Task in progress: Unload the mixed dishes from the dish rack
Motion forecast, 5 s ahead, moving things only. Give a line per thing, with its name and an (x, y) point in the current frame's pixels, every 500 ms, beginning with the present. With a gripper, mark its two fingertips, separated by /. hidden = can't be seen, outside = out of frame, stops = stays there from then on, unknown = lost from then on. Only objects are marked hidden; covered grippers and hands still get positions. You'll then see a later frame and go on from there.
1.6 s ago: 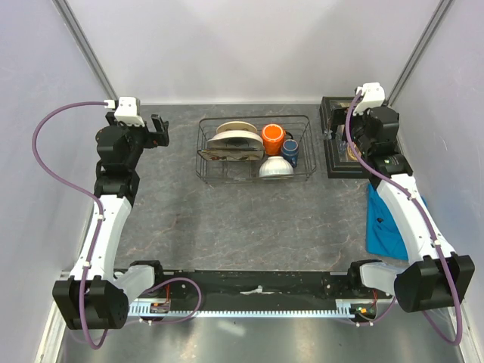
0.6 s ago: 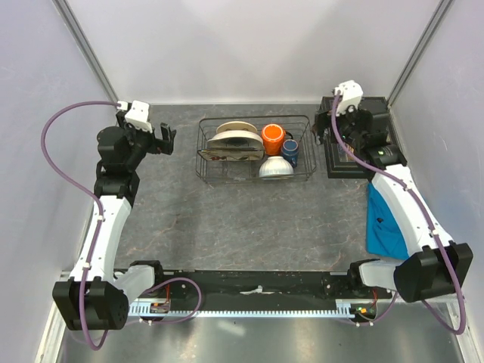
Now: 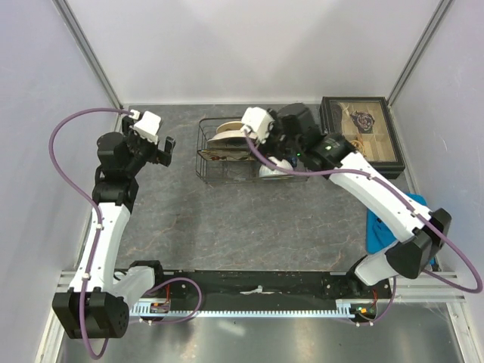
robot's left gripper: (148, 128)/(174, 141) (140, 131)/(167, 141) stops
robot's right gripper: (259, 155)/(271, 131) (248, 174)/(251, 155) (249, 169)/(249, 152) (250, 170)/(250, 153) (250, 169)/(250, 151) (248, 160)/(248, 141) (249, 159)/(248, 142) (249, 157)/(249, 143) (250, 153)/(250, 147) (250, 151)/(250, 148) (252, 150)/(252, 147)

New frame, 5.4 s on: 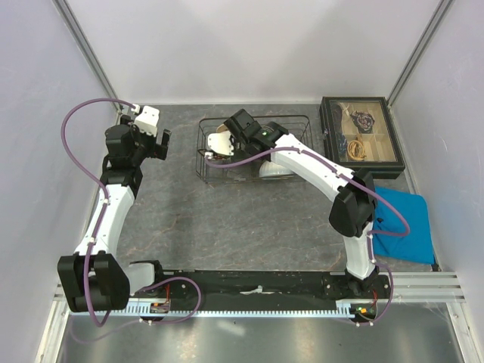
square floral plate: (230, 154) (227, 153) (229, 150) (230, 148) (228, 152) (219, 170) (216, 176) (216, 178) (216, 178) (215, 182) (211, 180)
robot's left gripper: (140, 130)/(166, 138) (141, 128)/(167, 139) (150, 128)/(174, 144) (167, 137)/(185, 160) (175, 135)/(189, 160) (186, 146)/(194, 173) (190, 159)/(194, 178) (194, 167)/(196, 179) (195, 174)/(195, 174) stops
robot's right gripper: (251, 149)/(251, 146) (247, 149)/(247, 146) (251, 144)/(251, 140) (254, 143)/(254, 139) (252, 149)/(252, 146) (241, 165)/(241, 161) (238, 170)/(238, 166) (236, 172)/(236, 169) (236, 173)/(236, 170) (228, 174)/(228, 156) (233, 176)/(233, 151)

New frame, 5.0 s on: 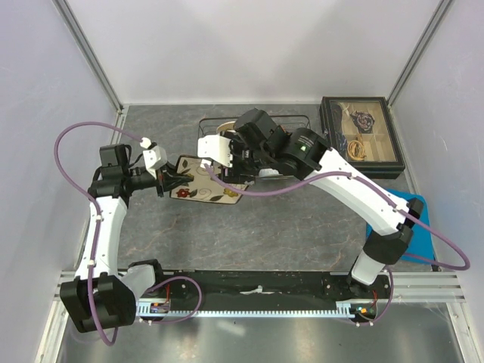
square floral plate: (211, 180) (203, 164) (201, 156) (183, 143) (164, 133) (153, 131) (144, 133) (145, 142) (150, 149) (154, 148) (157, 147)
robot's left gripper: (193, 177)/(193, 177) (187, 163)/(187, 163) (181, 155)/(182, 155) (164, 143)/(164, 143) (149, 138)/(149, 138) (139, 137)/(139, 137) (130, 140)/(130, 140) (134, 155)/(134, 155) (143, 160)/(143, 160) (149, 159)/(149, 159) (152, 158)/(151, 156)
robot's right gripper: (233, 176)/(233, 151) (244, 182)/(246, 153) (250, 183)/(255, 153) (253, 187)/(257, 157) (258, 188)/(264, 159) (265, 184)/(274, 157) (270, 183)/(279, 156) (268, 186)/(277, 161) (268, 187)/(277, 162) stops

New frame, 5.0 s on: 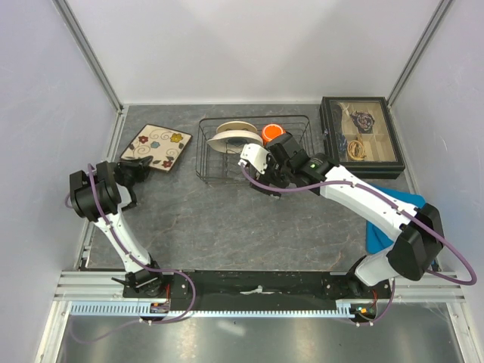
robot's left gripper: (152, 158)/(151, 156) (154, 160)/(153, 152) (157, 160)/(156, 147) (158, 160)/(157, 144) (160, 162)/(160, 145) (161, 165)/(162, 148) (161, 169)/(163, 151) (160, 170)/(164, 151) (162, 171)/(165, 153) (162, 174)/(164, 156) (162, 181)/(164, 162)

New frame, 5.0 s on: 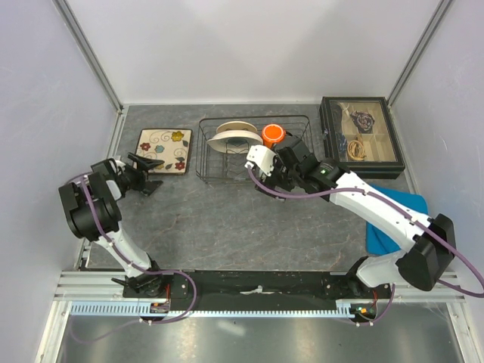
robot's left gripper: (162, 180)/(163, 162) (157, 174)/(164, 160) (151, 162)/(161, 158) (150, 161)/(161, 160) stops
robot's right gripper: (271, 190)/(281, 165) (279, 168)/(293, 144) (259, 152)/(270, 128) (245, 146)/(253, 123) (242, 146)/(246, 126) (243, 143)/(245, 132) (243, 138)/(244, 131) (243, 138)/(244, 132) (243, 138)/(243, 132) (241, 137)/(242, 131) (241, 134)/(241, 127)

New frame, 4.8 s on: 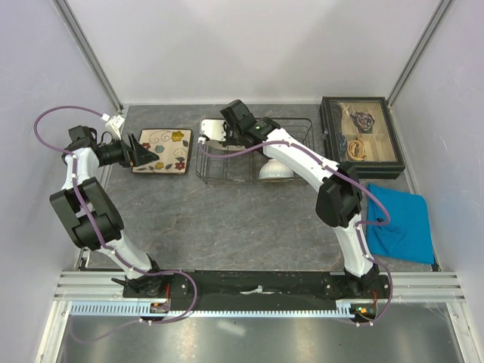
round cream plate with blue centre: (234, 140) (234, 138) (233, 135) (231, 133) (227, 141) (222, 158) (217, 170) (216, 174) (216, 176) (215, 180) (212, 178)
robot's left gripper: (148, 157)/(159, 157) (148, 157)/(159, 157) (148, 157)/(158, 157) (147, 155)/(158, 156) (156, 142)/(169, 158) (180, 151)/(190, 177) (197, 160)/(202, 184) (207, 170)/(208, 177) (207, 171)/(208, 177) (207, 173)/(208, 179) (204, 170)/(206, 175)
robot's right gripper: (241, 135)/(241, 129) (242, 133)/(242, 127) (242, 128)/(242, 122) (241, 122)/(242, 115) (237, 129)/(238, 122) (235, 154)/(236, 147) (229, 162)/(230, 155) (229, 167)/(230, 160) (230, 167)/(231, 160) (230, 167)/(232, 154) (228, 164)/(232, 143)

